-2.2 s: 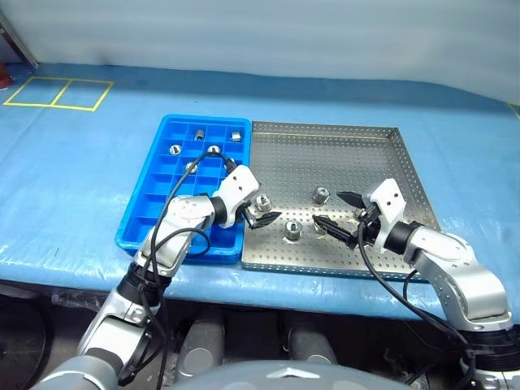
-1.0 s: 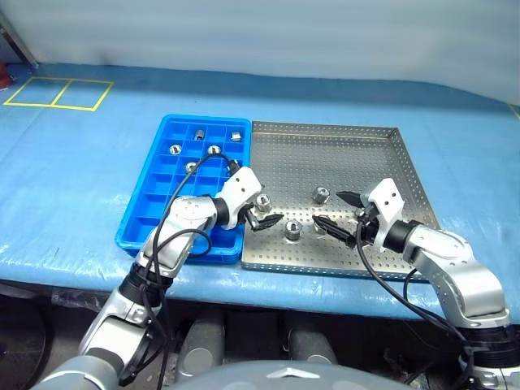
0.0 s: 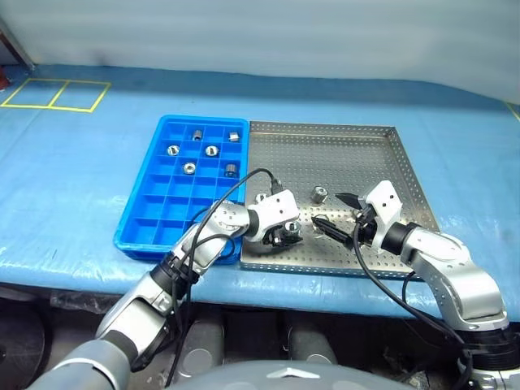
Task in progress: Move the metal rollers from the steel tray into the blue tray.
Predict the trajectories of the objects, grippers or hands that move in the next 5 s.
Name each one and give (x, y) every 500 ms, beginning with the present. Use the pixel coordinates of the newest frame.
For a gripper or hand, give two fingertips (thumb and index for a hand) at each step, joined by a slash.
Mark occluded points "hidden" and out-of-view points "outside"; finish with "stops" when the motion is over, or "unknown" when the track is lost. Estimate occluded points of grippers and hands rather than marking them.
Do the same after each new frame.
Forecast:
metal roller: (292, 230) (290, 222) (272, 200) (247, 176) hidden hidden hidden (160, 183) (154, 186) (148, 188) (144, 189)
metal roller: (262, 202) hidden hidden (264, 203) (268, 203) (271, 203) (269, 203) (266, 204) hidden (251, 203) (248, 202)
metal roller: (320, 223) (321, 223) (321, 223) (322, 224) (323, 225) hidden hidden (322, 224) (318, 222) (313, 221) (310, 220)
metal roller: (319, 195) (318, 195) (319, 195) (321, 195) (323, 196) hidden hidden (321, 195) (316, 194) (311, 193) (307, 192)
left gripper: (303, 238)/(284, 216) (298, 226)/(285, 214) (279, 204)/(267, 194) (223, 180)/(209, 173) (178, 179)/(161, 175) (189, 173)/(161, 171) (236, 175)/(196, 166) (281, 199)/(252, 171) (271, 212)/(254, 176) (258, 211)/(251, 179) (255, 203)/(252, 186)
right gripper: (311, 217)/(335, 195) (308, 216)/(332, 194) (300, 219)/(323, 196) (286, 225)/(305, 199) (273, 222)/(290, 191) (268, 220)/(285, 187) (273, 222)/(290, 191) (278, 225)/(296, 195) (278, 220)/(299, 193) (277, 213)/(302, 187) (276, 210)/(303, 184)

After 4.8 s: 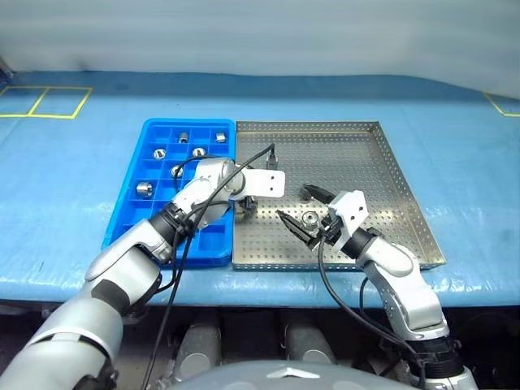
metal roller: (249, 203) (245, 201) (246, 200) (245, 200) (241, 200) (239, 199) hidden hidden hidden (299, 154) (372, 204)
left gripper: (251, 209)/(249, 187) (261, 194)/(257, 184) (262, 195)/(253, 160) (255, 198)/(253, 159) (243, 205)/(248, 171) (241, 200)/(245, 184) (264, 184)/(252, 158) (285, 174)/(261, 149) (294, 180)/(264, 157) (292, 185)/(261, 163) (292, 192)/(263, 169)
right gripper: (276, 210)/(303, 184) (275, 209)/(302, 184) (271, 211)/(297, 186) (267, 211)/(293, 186) (267, 209)/(294, 184) (268, 206)/(295, 183) (267, 207)/(295, 183) (269, 211)/(296, 186) (275, 218)/(298, 191) (281, 224)/(303, 196) (294, 224)/(318, 195)
white-gloved hand: outside outside outside outside outside (498, 314)/(491, 319) (493, 264)/(487, 266) (413, 184)/(403, 182) (314, 176)/(305, 172) (293, 169)/(285, 162) (383, 206)/(360, 188)

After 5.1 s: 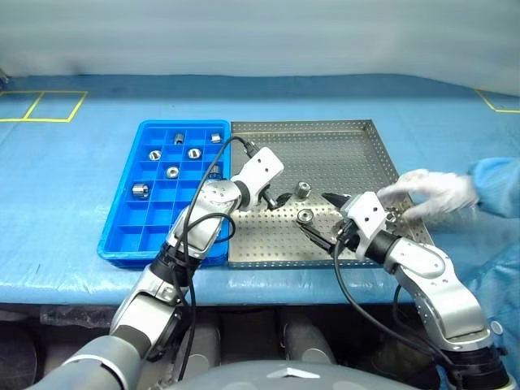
metal roller: (141, 191) (145, 188) (137, 192) (135, 193) (135, 193) (150, 186) (175, 176) (185, 173) (182, 175) (146, 188) (137, 192)
metal roller: (391, 217) (391, 222) (383, 217) (380, 216) (381, 217) (395, 227) (420, 246) (430, 254) (428, 251) (394, 225) (385, 219)
metal roller: (305, 218) (309, 219) (303, 217) (296, 211) (287, 202) (264, 196) hidden hidden (165, 218) (136, 235) (130, 241)
metal roller: (303, 190) (306, 191) hidden hidden (299, 189) (312, 193) (335, 201) (346, 204) (343, 204) (312, 193) hidden
left gripper: (292, 193)/(263, 171) (301, 219)/(278, 192) (310, 225)/(292, 203) (305, 219)/(290, 202) (297, 208)/(282, 195) (235, 208)/(220, 199) (178, 218)/(161, 213) (209, 208)/(184, 197) (284, 192)/(245, 171) (312, 208)/(284, 183) (307, 208)/(280, 184)
right gripper: (297, 223)/(321, 194) (296, 231)/(320, 204) (301, 240)/(326, 213) (299, 241)/(323, 213) (293, 241)/(316, 214) (273, 243)/(291, 213) (251, 248)/(262, 212) (258, 243)/(270, 209) (279, 235)/(296, 204) (305, 237)/(330, 212) (306, 237)/(331, 212)
white-gloved hand: (404, 216)/(378, 196) outside outside outside outside outside outside outside outside (312, 189)/(297, 174) (291, 188)/(279, 185)

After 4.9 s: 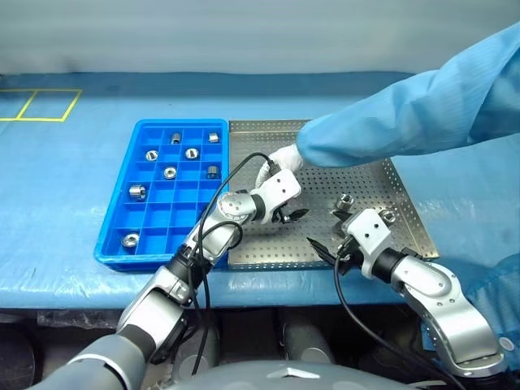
metal roller: (385, 219) (385, 219) (384, 219) (383, 218) (383, 218) (383, 218) (382, 218) (383, 218) (382, 218) (403, 233) (412, 240)
metal roller: hidden (271, 201) (274, 201) (275, 198) (277, 192) (275, 187) (271, 192) (270, 182) (252, 175) hidden hidden
left gripper: (310, 210)/(283, 186) (295, 200)/(269, 176) (287, 200)/(270, 183) (283, 199)/(271, 188) (283, 195)/(272, 184) (282, 188)/(269, 180) (282, 190)/(269, 180) (281, 185)/(267, 175) (266, 178)/(248, 169) (205, 198)/(188, 193) (195, 203)/(167, 195)
right gripper: (306, 237)/(331, 212) (302, 236)/(327, 211) (298, 236)/(323, 212) (296, 237)/(322, 213) (295, 237)/(321, 212) (294, 239)/(318, 214) (294, 241)/(319, 215) (293, 238)/(318, 213) (283, 237)/(306, 210) (260, 237)/(278, 206) (256, 237)/(272, 205)
white-gloved hand: (269, 189)/(258, 188) (380, 183)/(364, 175) (470, 241)/(455, 225) (507, 266)/(490, 244) (510, 268)/(492, 243) (510, 268)/(492, 243) (507, 263)/(496, 245) (505, 263)/(491, 244) (503, 263)/(489, 243) outside outside

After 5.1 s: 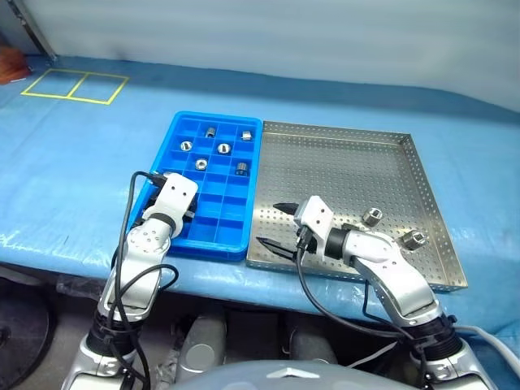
metal roller: hidden (162, 180) (151, 186) (146, 188) (149, 186) (165, 180) (180, 174) (179, 175) (178, 175) (156, 184) (144, 188)
metal roller: (414, 241) hidden hidden hidden (397, 226) (411, 238) (425, 250) hidden hidden hidden (390, 225)
metal roller: hidden (151, 226) (142, 231) (138, 234) (138, 234) hidden hidden hidden (161, 220) (142, 231) (136, 236)
metal roller: hidden (180, 207) (168, 213) (165, 215) (167, 214) (180, 209) (193, 205) (192, 205) (191, 206) (173, 213) (163, 218)
metal roller: hidden (357, 241) (353, 235) (351, 232) (338, 224) (277, 197) (225, 178) hidden hidden (208, 187) (197, 188)
left gripper: (197, 203)/(165, 193) (284, 210)/(261, 188) (305, 231)/(288, 203) (307, 236)/(290, 207) (293, 229)/(274, 202) (249, 210)/(215, 193) (211, 197)/(167, 188) (241, 198)/(204, 184) (271, 199)/(240, 180) (299, 208)/(278, 183) (311, 224)/(292, 196)
right gripper: (256, 237)/(272, 205) (310, 198)/(344, 183) (331, 216)/(362, 203) (335, 230)/(363, 216) (329, 227)/(344, 216) (267, 202)/(279, 190) (214, 184)/(223, 170) (249, 182)/(268, 168) (284, 180)/(312, 166) (342, 196)/(372, 185) (371, 221)/(398, 206)
white-gloved hand: outside outside (515, 277)/(504, 259) (512, 274)/(499, 254) (512, 274)/(499, 254) outside outside outside outside outside (368, 189)/(357, 182)

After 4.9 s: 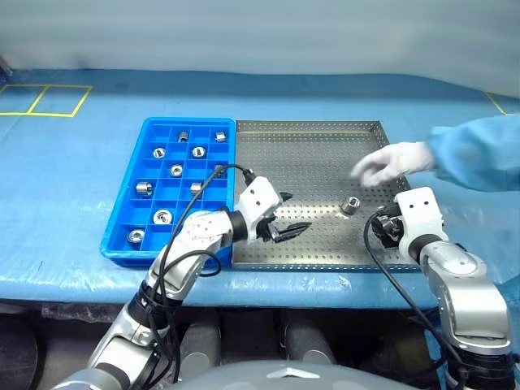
metal roller: (144, 188) (145, 188) (145, 188) (146, 188) (146, 188) (146, 188) (147, 187) (148, 187) (154, 185) (166, 179) (171, 177)
metal roller: (390, 225) (391, 225) (389, 223) hidden (323, 215) (322, 216) (322, 217) (302, 207) (275, 202) (233, 215) (215, 221)
metal roller: (162, 218) (163, 217) (164, 217) (164, 216) (164, 216) (164, 216) (164, 214) (230, 203) (273, 197) (284, 198) (288, 199)
metal roller: (197, 188) (197, 188) (198, 188) (198, 188) (198, 188) (198, 188) hidden hidden hidden (220, 184) (221, 184)
left gripper: (312, 223)/(292, 196) (309, 225)/(290, 199) (306, 227)/(288, 201) (306, 227)/(288, 201) (302, 225)/(284, 200) (299, 224)/(281, 199) (297, 224)/(278, 200) (270, 223)/(244, 200) (235, 213)/(198, 196) (204, 216)/(167, 203) (192, 218)/(154, 206)
right gripper: (372, 219)/(399, 205) (367, 227)/(396, 210) (368, 224)/(396, 209) (366, 223)/(394, 207) (362, 220)/(390, 205) (315, 209)/(344, 196) (313, 219)/(331, 207) (293, 211)/(311, 201) (265, 210)/(282, 197) (224, 224)/(239, 207) (206, 230)/(221, 212)
white-gloved hand: (363, 184)/(352, 175) (388, 213)/(379, 207) (385, 213)/(373, 205) (330, 195)/(320, 184) (334, 161)/(328, 159) (228, 149)/(221, 146) (166, 218)/(155, 213) (231, 200)/(223, 197) (278, 180)/(271, 180) outside outside

